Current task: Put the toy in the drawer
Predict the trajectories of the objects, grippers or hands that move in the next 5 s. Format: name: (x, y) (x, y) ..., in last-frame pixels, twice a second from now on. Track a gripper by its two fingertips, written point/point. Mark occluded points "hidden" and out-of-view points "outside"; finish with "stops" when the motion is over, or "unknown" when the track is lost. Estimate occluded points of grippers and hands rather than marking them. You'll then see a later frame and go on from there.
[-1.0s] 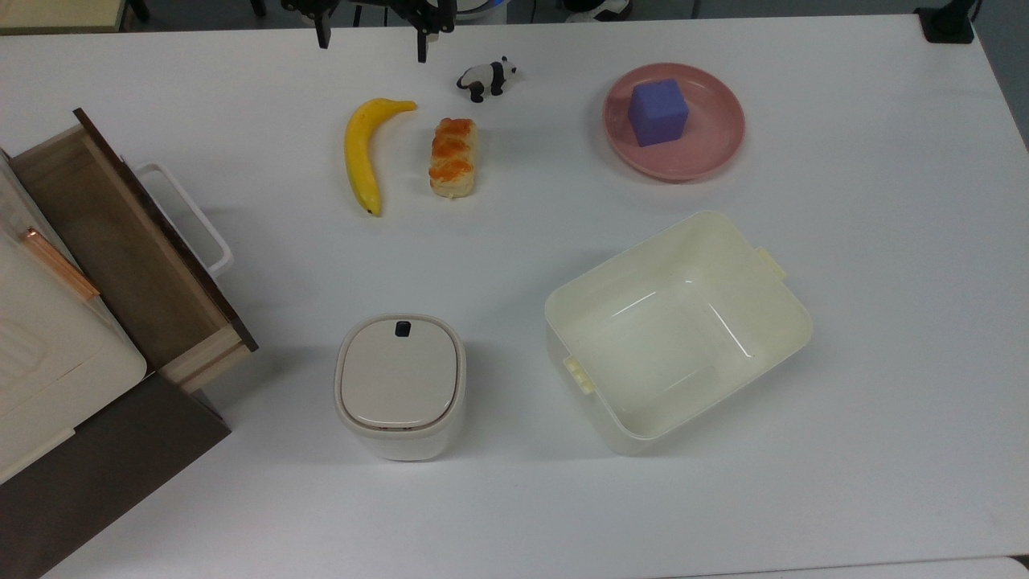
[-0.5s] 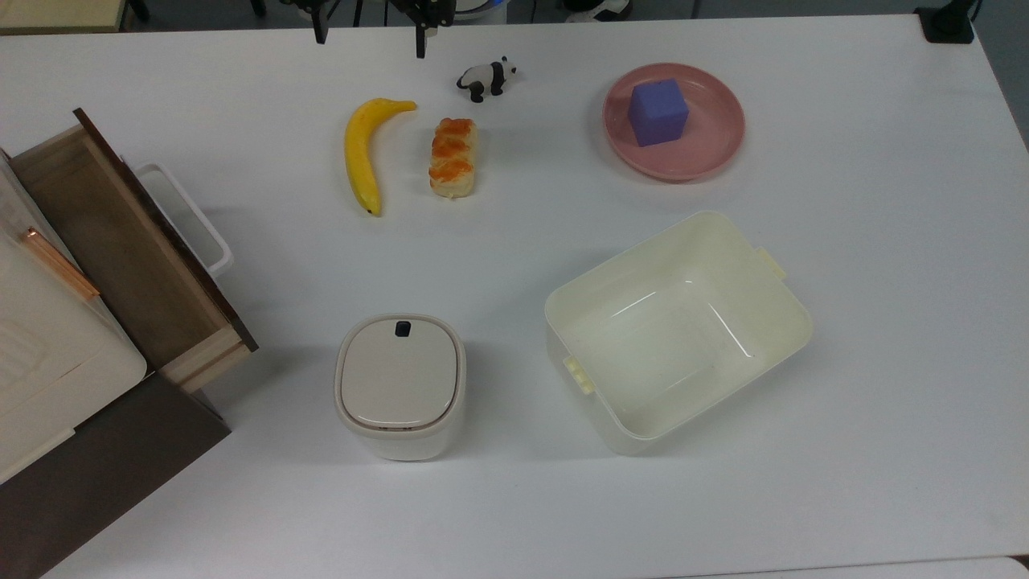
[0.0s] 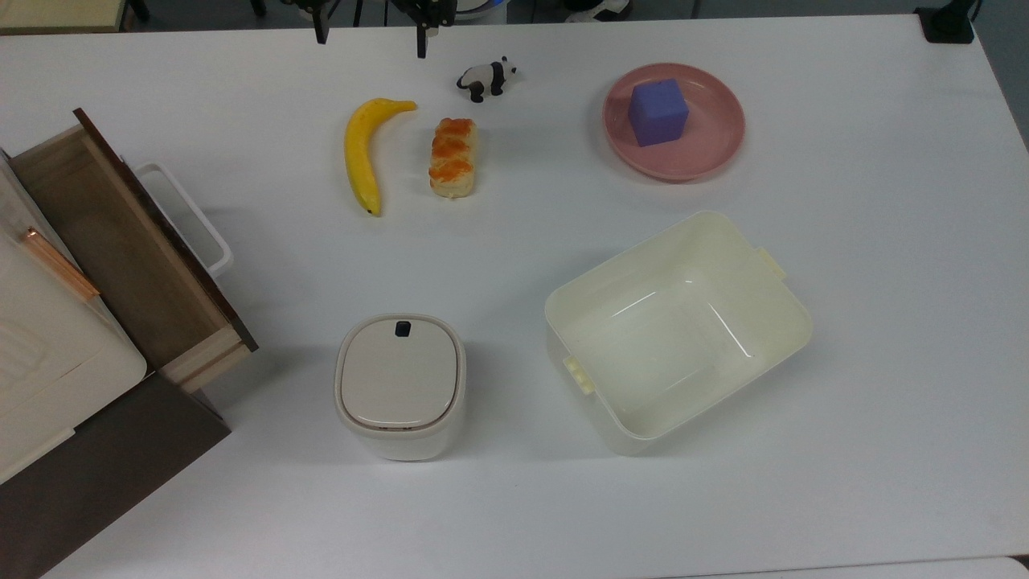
gripper: (329, 37)/(419, 50) (360, 44)/(449, 53) (391, 63)/(475, 67) (416, 77)/(495, 78) (417, 80)/(493, 81) (420, 78)/(492, 76) (429, 70)/(495, 68) (446, 56)/(508, 61) (449, 58)/(506, 75) (460, 62)/(496, 75) (467, 69)/(491, 77)

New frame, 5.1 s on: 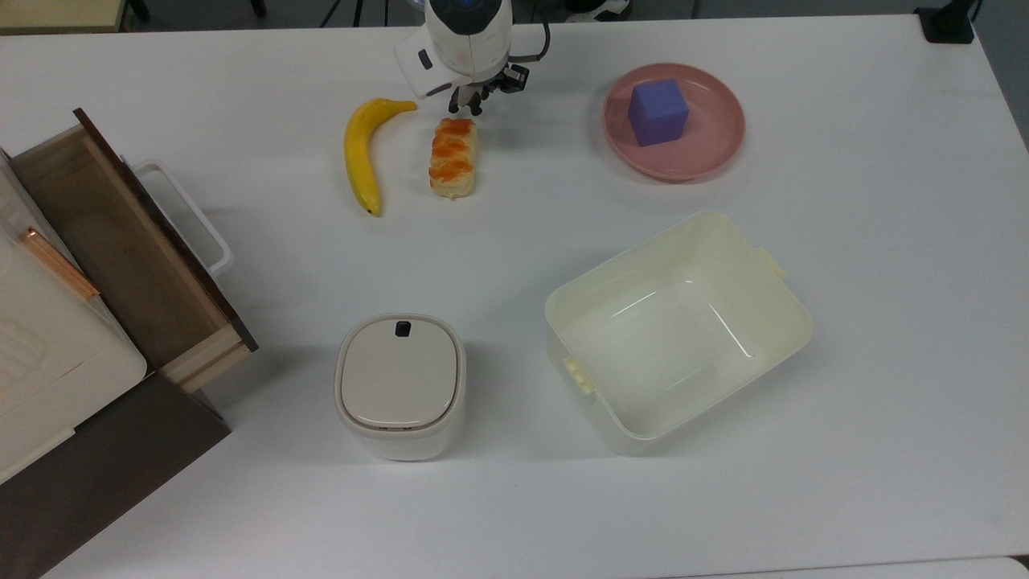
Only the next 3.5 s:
black and white toy panda: (471, 92) (466, 92) (370, 101) (242, 153) (156, 206) (99, 255) stops
gripper: (467, 72)/(492, 81) (466, 74)/(494, 79) (357, 88)/(393, 88) (231, 147)/(271, 149) (110, 185)/(153, 186) (63, 188)/(164, 184) (184, 181)/(278, 189) (299, 114)/(390, 133)

